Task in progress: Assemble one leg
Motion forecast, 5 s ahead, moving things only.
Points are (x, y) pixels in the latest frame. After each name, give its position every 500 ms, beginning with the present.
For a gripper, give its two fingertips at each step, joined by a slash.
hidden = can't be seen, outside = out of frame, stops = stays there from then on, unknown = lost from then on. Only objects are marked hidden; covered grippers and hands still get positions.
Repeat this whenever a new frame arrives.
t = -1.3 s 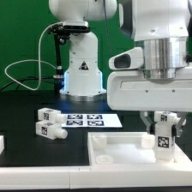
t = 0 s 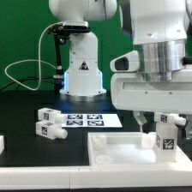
gripper: (150, 133)/(184, 137) (146, 141)/(183, 139) (154, 142)/(172, 142) (158, 141)/(172, 143) (166, 142)/(172, 146) (158, 139)/(187, 144) (155, 140)/(190, 141) (154, 142)/(182, 140) (160, 141)/(176, 142) (164, 140)/(173, 144) (168, 139)/(171, 145)

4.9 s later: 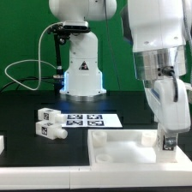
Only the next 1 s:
gripper: (167, 139)/(172, 145) (170, 140)/(170, 145) (174, 123)/(178, 130)

